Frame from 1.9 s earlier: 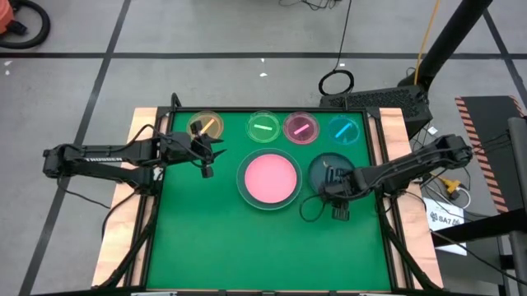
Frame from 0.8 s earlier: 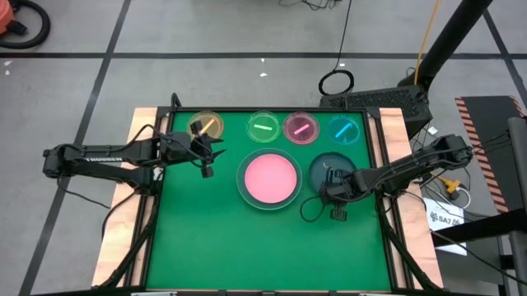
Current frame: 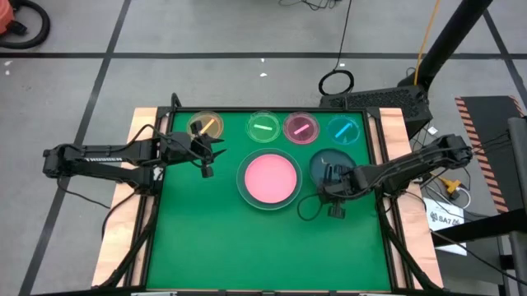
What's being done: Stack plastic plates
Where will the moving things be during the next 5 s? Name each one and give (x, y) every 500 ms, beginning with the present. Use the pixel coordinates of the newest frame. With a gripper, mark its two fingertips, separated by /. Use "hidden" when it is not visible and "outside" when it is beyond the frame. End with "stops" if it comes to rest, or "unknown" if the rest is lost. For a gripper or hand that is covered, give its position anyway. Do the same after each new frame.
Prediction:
dark teal plate: (333, 171) (326, 159) (305, 155) (283, 162) (271, 171) (270, 175) stops
robot's right gripper: (331, 193)/(331, 193) (324, 183)/(324, 183) (306, 181)/(306, 181) (288, 187)/(288, 187) (280, 194)/(280, 194) (278, 197)/(278, 197) (280, 200)/(279, 200) (279, 201)/(278, 197) (279, 197)/(278, 193) (280, 174)/(281, 170) (293, 152)/(295, 149)

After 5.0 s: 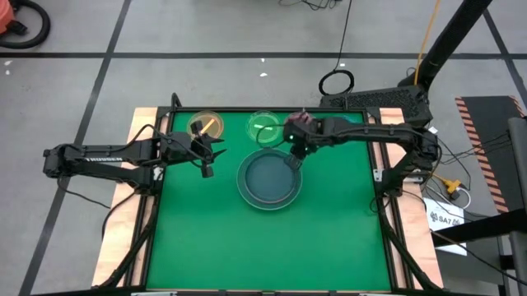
robot's right gripper: (293, 152)/(295, 149) (303, 128)/(305, 126) (307, 121)/(310, 119) (309, 116)/(312, 114) (308, 118)/(314, 116) (307, 122)/(313, 119) (309, 120)/(315, 117) stops

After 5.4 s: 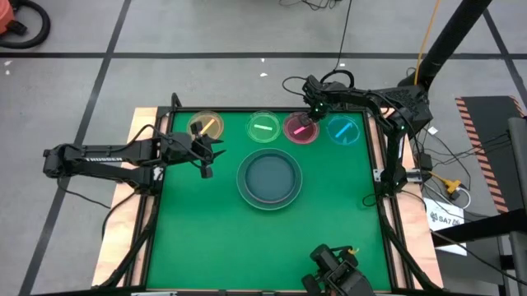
small translucent pink plate: (301, 127) (302, 128) (303, 129) (302, 129) (283, 144) (270, 168) (269, 176) stops
robot's right gripper: (312, 120)/(312, 119) (313, 120)/(313, 120) (314, 118)/(314, 118) (317, 116)/(317, 116) (303, 127)/(303, 127) (281, 154)/(281, 154) (279, 162)/(280, 161) (278, 160)/(283, 155) (278, 146)/(282, 141) (310, 132)/(314, 127) (329, 135)/(334, 131)

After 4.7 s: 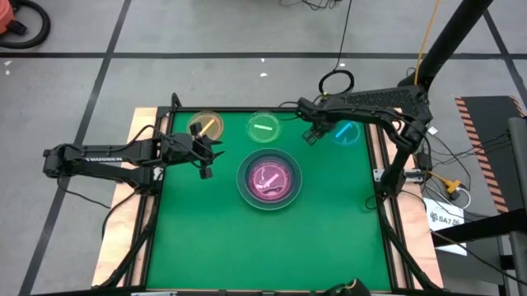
small translucent blue plate: (343, 130) (343, 130) (343, 130) (343, 130) (341, 130) (336, 131) (325, 132) (307, 137) (282, 152) (268, 175) (267, 180)
robot's right gripper: (320, 131)/(325, 127) (327, 135)/(333, 131) (324, 134)/(329, 131) (325, 138)/(328, 136) (324, 139)/(324, 139) (322, 138)/(322, 138) (312, 141)/(312, 141) (303, 143)/(303, 143) (281, 168)/(281, 168) (278, 194)/(278, 194) (275, 196)/(275, 196)

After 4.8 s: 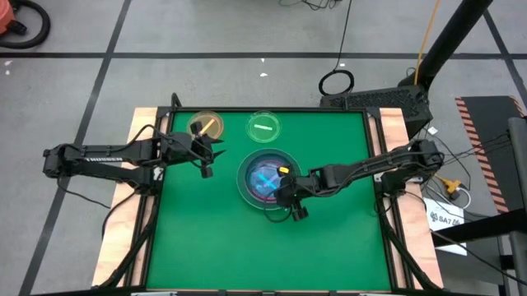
robot's left gripper: (224, 141)/(226, 150) (224, 141)/(226, 150) (224, 141)/(226, 150) (224, 141)/(226, 150) (224, 142)/(227, 150) (228, 148)/(232, 154) (221, 147)/(226, 151) (219, 139)/(221, 146) (215, 135)/(217, 142) (215, 131)/(217, 137) (216, 137)/(218, 143)
robot's right gripper: (276, 196)/(276, 196) (276, 197)/(275, 197) (275, 194)/(275, 190) (276, 192)/(275, 186) (286, 168)/(285, 163) (291, 156)/(290, 149) (309, 143)/(310, 137) stops

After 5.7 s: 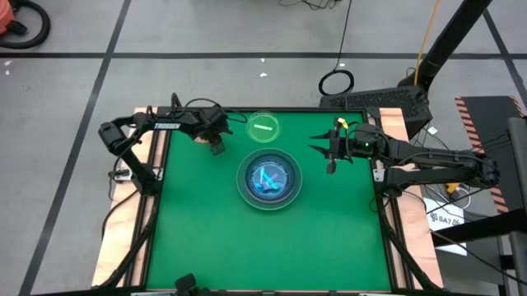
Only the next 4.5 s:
small translucent orange plate: (205, 127) (207, 128) (209, 128) (211, 130) (212, 132) (211, 132) (210, 132) (210, 133) (212, 135) (213, 138)
robot's left gripper: (215, 133)/(217, 138) (216, 136)/(217, 138) (217, 139)/(218, 140) (218, 143)/(219, 144) (222, 148)/(222, 149) (224, 146)/(225, 147) (222, 143)/(223, 144) (222, 142)/(224, 148) (221, 146)/(224, 152) (220, 154)/(221, 154)

